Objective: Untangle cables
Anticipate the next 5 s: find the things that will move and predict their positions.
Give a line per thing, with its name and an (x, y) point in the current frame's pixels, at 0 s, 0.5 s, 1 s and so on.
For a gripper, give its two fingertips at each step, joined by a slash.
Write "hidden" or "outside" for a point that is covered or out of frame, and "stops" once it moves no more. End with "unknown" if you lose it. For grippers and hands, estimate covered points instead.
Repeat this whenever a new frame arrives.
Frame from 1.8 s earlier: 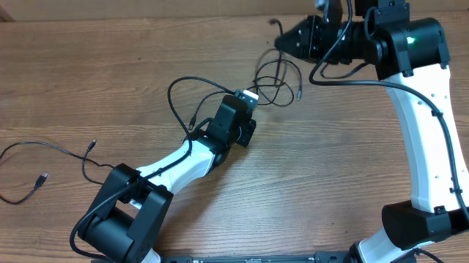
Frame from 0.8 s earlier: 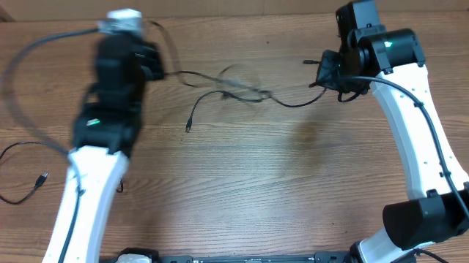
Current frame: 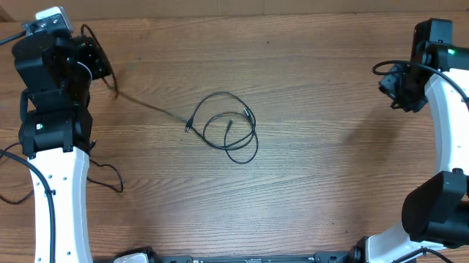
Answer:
black cable with silver plugs: (183, 113) (173, 109) (172, 109) (171, 110) (171, 110) (171, 103) (169, 97) (162, 100) (175, 103) (201, 108) (204, 113)
black cable with black plugs: (226, 124) (226, 124) (226, 124) (227, 124) (227, 125) (245, 118) (270, 111) (284, 109) (290, 108) stops
robot's left gripper: (86, 41)/(86, 40) (98, 40)/(99, 40) (101, 44)/(101, 44) (102, 47)/(102, 47) (102, 48)/(103, 48) (100, 45)/(100, 45) (35, 36)/(36, 36) (47, 44)/(47, 43) (147, 65)/(147, 65) (216, 98)/(216, 98) (244, 138)/(244, 138)
robot's right gripper: (384, 90)/(396, 100) (305, 87)/(329, 100) (254, 125)/(276, 128) (255, 133)/(269, 131) (256, 145)/(265, 142) (279, 134)/(279, 134) (374, 132)/(374, 132) (375, 133)/(378, 134) (345, 125)/(373, 143) (332, 126)/(357, 145) (329, 124)/(353, 144)

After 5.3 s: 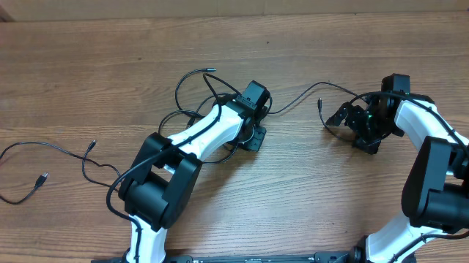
black cable with silver plugs: (204, 118) (204, 118) (204, 118) (205, 118) (209, 114) (212, 107) (215, 99) (196, 96) (212, 98) (216, 101) (216, 104)
black cable with black plugs: (290, 106) (290, 105) (290, 104) (290, 102) (288, 97) (286, 94) stops
robot's left gripper: (248, 142)/(250, 143) (251, 144)/(262, 147) (234, 130)/(256, 136) (234, 136)/(258, 146) (246, 140)/(247, 140) (247, 141)/(247, 141) (235, 83)/(235, 83) (163, 49)/(163, 49) (213, 85)/(213, 86) (235, 116)/(237, 117) (242, 123)/(250, 128)
robot's right gripper: (327, 124)/(351, 144) (326, 123)/(349, 143) (325, 121)/(348, 141) (324, 119)/(346, 139) (322, 105)/(343, 122) (323, 100)/(343, 116) (320, 105)/(340, 122) (320, 106)/(339, 123) stops

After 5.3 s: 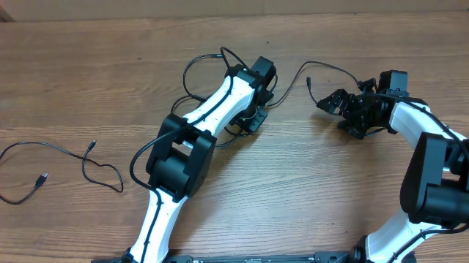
black cable with silver plugs: (215, 105) (216, 105) (218, 105) (218, 106) (217, 107) (217, 107) (211, 103) (194, 93) (179, 91) (155, 95) (59, 82)
robot's left gripper: (241, 122)/(250, 128) (245, 126)/(256, 132) (251, 122)/(266, 130) (252, 128)/(262, 135) (244, 134)/(254, 141) (246, 139)/(249, 142) (246, 137)/(246, 137) (220, 95)/(220, 95) (128, 62)/(128, 62) (123, 54)/(123, 54) outside

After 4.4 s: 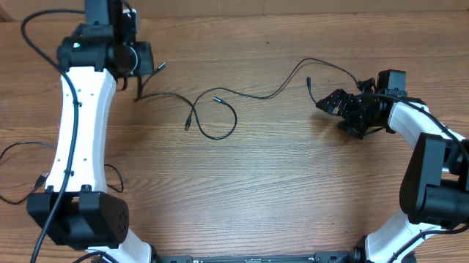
black cable with silver plugs: (176, 99) (70, 79) (18, 95) (44, 79) (35, 99) stops
black cable with black plugs: (283, 88) (281, 88) (281, 88) (281, 88) (281, 88) (281, 88) (281, 88) (281, 88) (281, 88) (281, 88) (264, 84)
robot's left gripper: (137, 60)/(137, 60) outside (16, 60)/(16, 60) (65, 48)/(65, 48) (42, 100)/(57, 81) (75, 85)/(92, 57) (111, 68)/(138, 44) (210, 48)/(245, 53) (279, 48)/(308, 67) (284, 70)/(303, 84) (286, 72)/(286, 72)
robot's right gripper: (319, 108)/(339, 126) (319, 108)/(339, 125) (319, 108)/(339, 126) (319, 108)/(339, 126) (319, 108)/(339, 126) (319, 108)/(339, 126) (321, 111)/(339, 127) (337, 121)/(358, 136) (343, 133)/(366, 149) (344, 136)/(367, 152) (343, 139)/(366, 155)

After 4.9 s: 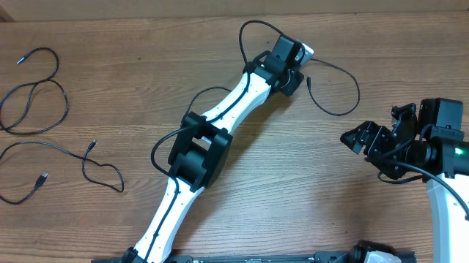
black cable with black plugs: (281, 88) (193, 64) (96, 63) (130, 58) (135, 72) (140, 83) (144, 90) (142, 91) (139, 85) stops
robot's left gripper: (291, 74)/(291, 74) (224, 23)/(224, 23) (60, 17)/(61, 17) (102, 19)/(103, 19) (84, 39)/(84, 39) (94, 66)/(94, 66) (116, 96)/(116, 96) (104, 112)/(134, 99) (81, 78)/(112, 57) (42, 73)/(76, 37) (20, 100)/(64, 58)
robot's right gripper: (343, 138)/(366, 155) (343, 138)/(366, 155) (343, 136)/(367, 153) (341, 134)/(369, 154) (341, 134)/(369, 154) (340, 134)/(368, 154) (341, 129)/(369, 149) stops

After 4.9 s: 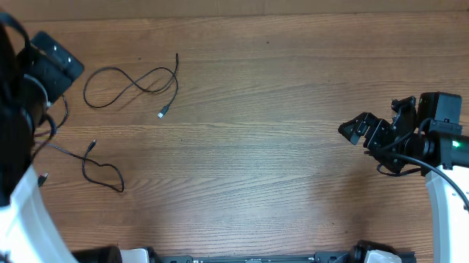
robot's left gripper: (20, 97)/(61, 54) outside/(49, 116) outside/(50, 229) outside/(74, 236) stops
robot's right gripper: (341, 129)/(368, 149) (340, 131)/(368, 151) (340, 135)/(367, 155) (340, 149)/(365, 163) (339, 177)/(374, 185) (339, 178)/(373, 187) (338, 162)/(372, 164) (334, 147)/(363, 149) (332, 157)/(362, 153) (350, 151)/(380, 150) (338, 147)/(366, 146)

